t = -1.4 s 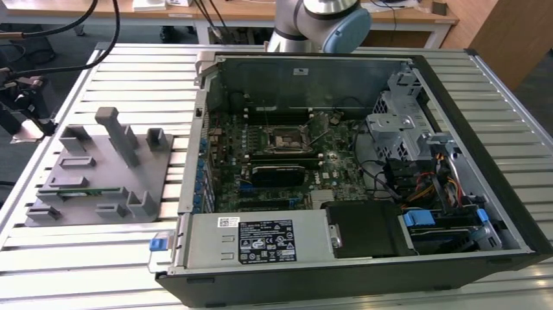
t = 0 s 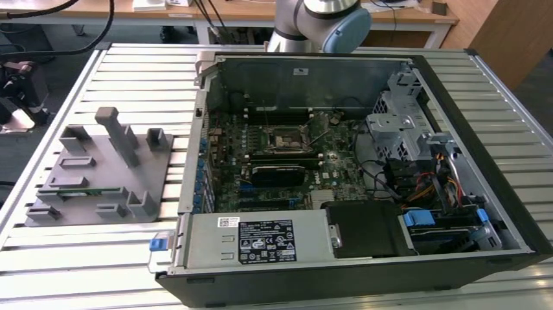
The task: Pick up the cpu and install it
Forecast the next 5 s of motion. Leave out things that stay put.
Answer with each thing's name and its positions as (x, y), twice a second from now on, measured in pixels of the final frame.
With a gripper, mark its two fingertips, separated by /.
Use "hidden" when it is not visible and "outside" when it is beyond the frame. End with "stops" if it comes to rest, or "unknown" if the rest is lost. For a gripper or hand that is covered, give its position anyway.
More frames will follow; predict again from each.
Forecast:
square silver CPU: (18, 122) (15, 118) (12, 114) (8, 111) (6, 108) (3, 105) (2, 103) (1, 102) (1, 101) stops
gripper: (45, 129)/(15, 128) (42, 125)/(12, 125) (39, 122)/(8, 121) (37, 119)/(6, 118) (34, 116)/(3, 115) (33, 114)/(1, 113) (31, 112)/outside (31, 111)/outside (30, 110)/outside (29, 109)/outside (27, 106)/outside

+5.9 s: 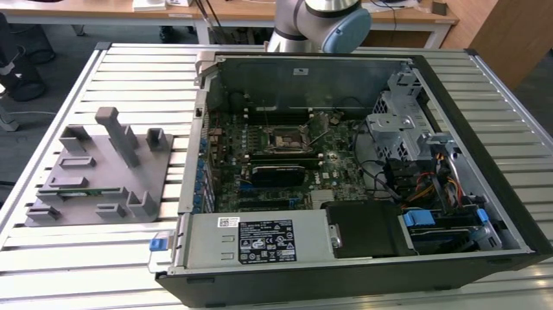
square silver CPU: (0, 90) hidden hidden hidden hidden hidden hidden hidden (0, 68) stops
gripper: (19, 96)/outside (14, 90)/outside (8, 82)/outside (4, 76)/outside (4, 76)/outside (6, 76)/outside (11, 76)/outside (16, 76)/outside (19, 76)/outside (23, 76)/outside (26, 76)/outside

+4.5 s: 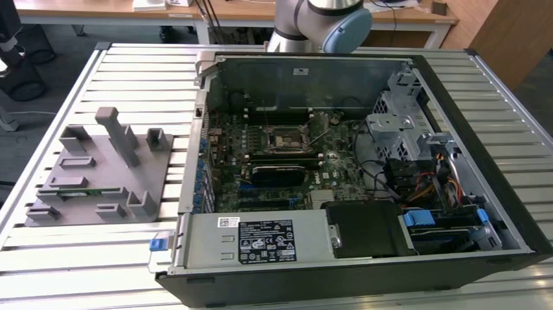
square silver CPU: (0, 67) (1, 67) (1, 66) (2, 66) (3, 66) (5, 66) (7, 66) (9, 66) (11, 66) (13, 66) (17, 67)
gripper: (23, 76)/outside (26, 76)/outside (30, 76)/outside (32, 76)/outside (34, 76)/outside (35, 76)/outside (37, 76)/(2, 75) (39, 76)/(4, 76) (41, 77)/(6, 76) stops

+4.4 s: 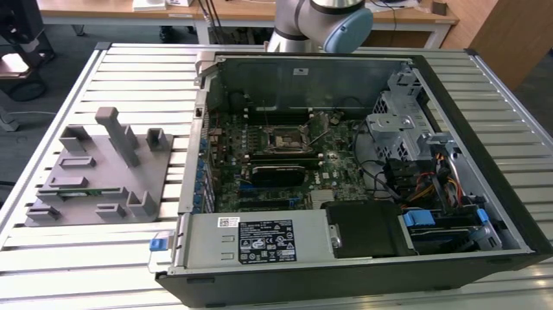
square silver CPU: (12, 66) (16, 67) (21, 67) (25, 67) (38, 67) (57, 68) (75, 68) (95, 68) (113, 68) (131, 69) (147, 70)
gripper: (42, 77)/(7, 76) (44, 77)/(9, 76) (47, 77)/(12, 76) (54, 77)/(19, 76) (67, 77)/(32, 76) (85, 77)/(51, 76) (103, 78)/(69, 77) (120, 78)/(87, 77) (138, 78)/(104, 77) (155, 79)/(122, 78) (172, 79)/(140, 79)

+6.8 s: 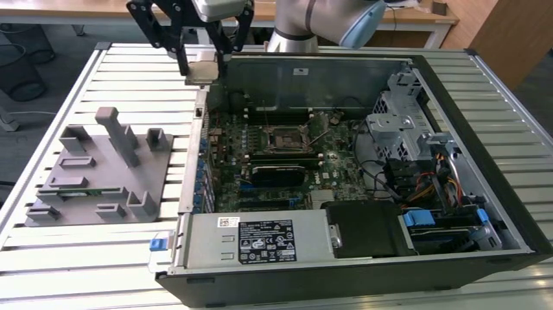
square silver CPU: (202, 73) (217, 73) (233, 73) (246, 72) (258, 71) (266, 71) (274, 71) (282, 71) (285, 71) (288, 72) (291, 72)
gripper: (221, 82)/(190, 81) (236, 82)/(204, 81) (251, 81)/(221, 80) (264, 79)/(234, 78) (274, 78)/(245, 77) (284, 79)/(254, 77) (291, 79)/(261, 78) (296, 79)/(267, 78) (302, 79)/(274, 78) (307, 79)/(278, 78) (309, 79)/(280, 78)

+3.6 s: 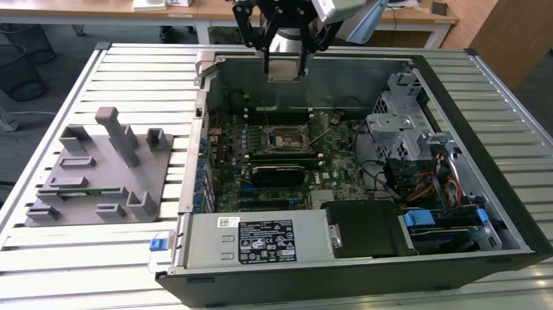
square silver CPU: (283, 71) (286, 71) (289, 72) (291, 72) (294, 73) (294, 74) (294, 75) stops
gripper: (297, 79)/(268, 78) (304, 79)/(275, 78) (307, 79)/(278, 78) (309, 80)/(280, 78) (309, 81)/(280, 78) (309, 84)/(281, 79) (309, 86)/(281, 80) (309, 88)/(282, 80) (309, 91)/(283, 81) stops

